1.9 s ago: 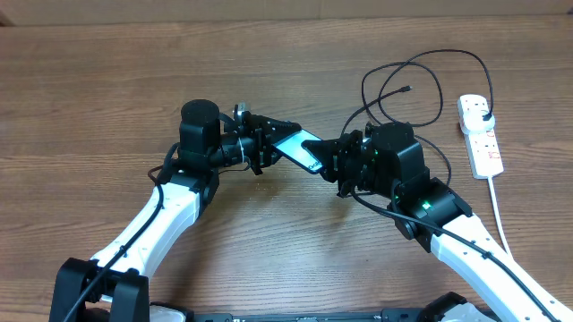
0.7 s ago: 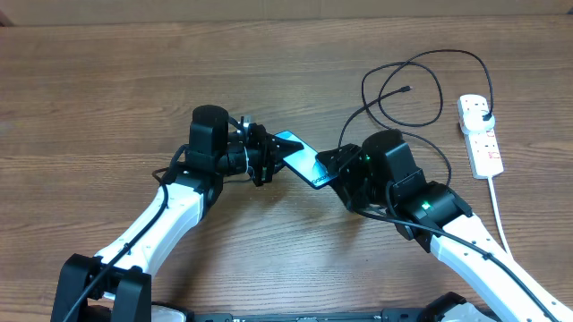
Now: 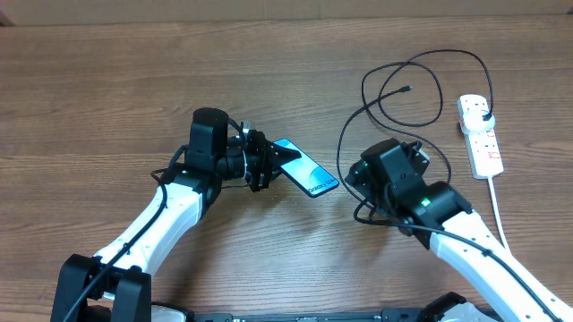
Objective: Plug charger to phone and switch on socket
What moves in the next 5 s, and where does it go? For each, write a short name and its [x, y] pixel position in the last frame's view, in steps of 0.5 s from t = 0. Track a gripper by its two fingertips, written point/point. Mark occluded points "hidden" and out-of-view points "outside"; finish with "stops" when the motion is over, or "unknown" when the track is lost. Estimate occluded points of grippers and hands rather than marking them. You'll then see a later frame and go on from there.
Galaxy smartphone: [304, 167] [304, 167] [304, 168] [304, 168] [304, 168] [304, 168] [304, 168] [304, 168] [304, 166] [281, 163] [257, 159]
black charging cable: [410, 121] [410, 121] [410, 121] [410, 121] [410, 121] [410, 122] [410, 123] [410, 124] [411, 125] [410, 133] [409, 140]
robot's left gripper: [297, 156]/[298, 155] [298, 156]/[298, 155] [298, 157]/[298, 155] [298, 157]/[299, 155] [297, 157]/[298, 154] [297, 157]/[298, 153] [297, 157]/[298, 153] [297, 157]/[297, 153] [297, 153]/[298, 152] [281, 142]/[281, 142] [243, 140]/[243, 139]
robot's right gripper: [357, 169]/[384, 192] [396, 126]/[419, 149] [391, 94]/[407, 113] [383, 90]/[399, 106] [388, 95]/[397, 101] [390, 105]/[390, 105] [388, 107]/[393, 111] [391, 114]/[391, 114] [396, 104]/[396, 104] [383, 123]/[383, 123] [333, 186]/[333, 186]

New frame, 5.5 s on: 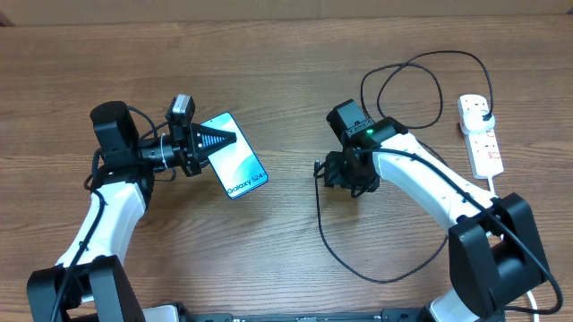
Galaxy smartphone: [234, 155] [234, 154] [234, 154] [211, 150] [189, 146] [189, 146] [189, 146] [204, 148] [236, 150] [244, 152] [251, 153]
black charging cable: [407, 148] [407, 148] [407, 148] [407, 148] [407, 148] [407, 148] [407, 148] [406, 149] [400, 147] [398, 148] [395, 150]
robot's left gripper: [235, 138]/[234, 138] [232, 132]/[232, 131] [231, 136]/[231, 136] [187, 130]/[187, 129] [186, 130]/[186, 129] [186, 130]/[186, 129] [186, 130]/[186, 129] [189, 130]/[189, 130] [250, 134]/[250, 134] [257, 137]/[257, 137] [257, 137]/[257, 137]
robot's right gripper: [329, 181]/[354, 183] [321, 190]/[352, 192] [304, 193]/[338, 190] [304, 184]/[334, 180] [307, 192]/[329, 188] [312, 192]/[322, 191] [323, 198]/[323, 198] [312, 188]/[312, 188] [298, 228]/[298, 228] [275, 249]/[275, 249] [284, 241]/[284, 241]

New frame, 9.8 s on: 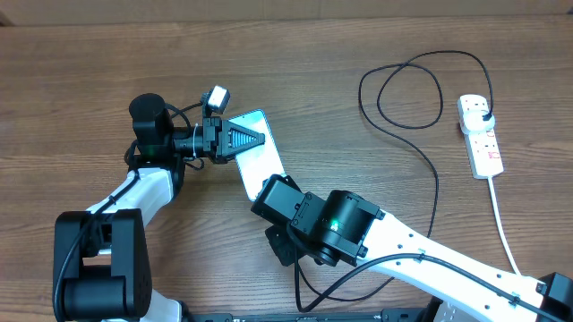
Galaxy smartphone: [258, 155] [258, 155] [258, 155] [258, 155] [258, 155] [257, 154] [235, 148] [184, 136] [166, 137] [150, 139] [151, 139]
robot's left gripper: [264, 140]/[264, 139] [264, 140]/[264, 139] [264, 140]/[264, 139] [264, 140]/[264, 139] [264, 139]/[264, 139] [268, 141]/[268, 141] [231, 128]/[231, 128] [183, 121]/[183, 120] [158, 122]/[158, 122] [148, 123]/[148, 123] [148, 123]/[148, 123]
robot's right gripper: [287, 237]/[287, 237] [287, 236]/[287, 236] [286, 236]/[286, 236] [286, 234]/[286, 234] [281, 229]/[281, 229] [285, 215]/[285, 215] [277, 218]/[289, 210] [258, 249]/[294, 224] [262, 266]/[291, 246] [264, 262]/[284, 250] [273, 249]/[273, 249]

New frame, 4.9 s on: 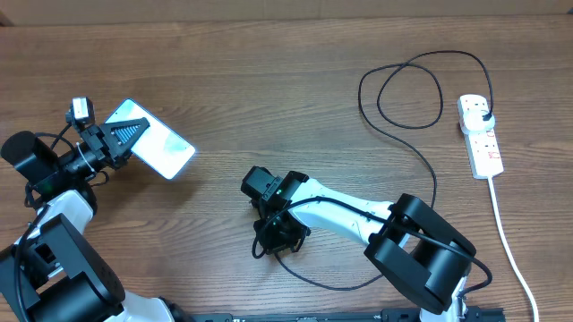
Galaxy smartphone: [150, 139] [157, 140] [199, 140] [215, 143] [211, 143] [211, 143] [178, 139] [178, 139] [179, 139] [204, 141] [219, 144]
black charging cable: [393, 149] [395, 149] [393, 145] [389, 147] [404, 155] [399, 153] [399, 152] [399, 152] [399, 152] [393, 150] [392, 154]
robot's left gripper: [148, 123]/[148, 123] [157, 124]/[156, 124] [199, 125]/[199, 125] [217, 127]/[217, 127] [214, 127]/[214, 126] [214, 127]/[214, 126] [180, 123]/[180, 123] [177, 123]/[177, 123] [179, 123]/[179, 123] [210, 126]/[210, 126] [221, 128]/[221, 128]
robot's right gripper: [274, 248]/[275, 248] [286, 243]/[286, 243] [287, 232]/[287, 232] [273, 245]/[273, 245] [317, 265]/[317, 265] [291, 262]/[318, 245] [277, 253]/[297, 237] [277, 239]/[291, 229] [282, 239]/[282, 239] [277, 231]/[277, 231] [277, 247]/[277, 247]

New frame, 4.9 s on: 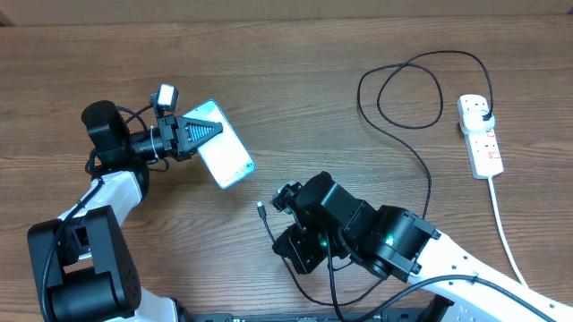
Galaxy smartphone: [218, 144] [226, 146] [244, 152] [249, 154] stops
robot's left gripper: [221, 128]/[221, 128] [231, 130]/[231, 130] [253, 137]/[253, 137] stops
robot's right gripper: [278, 247]/[278, 247] [282, 243]/[282, 243] [289, 244]/[289, 244] [288, 239]/[288, 239] [287, 235]/[287, 235] [287, 235]/[287, 235] [285, 236]/[285, 236] [287, 237]/[287, 237] [286, 236]/[286, 236] stops

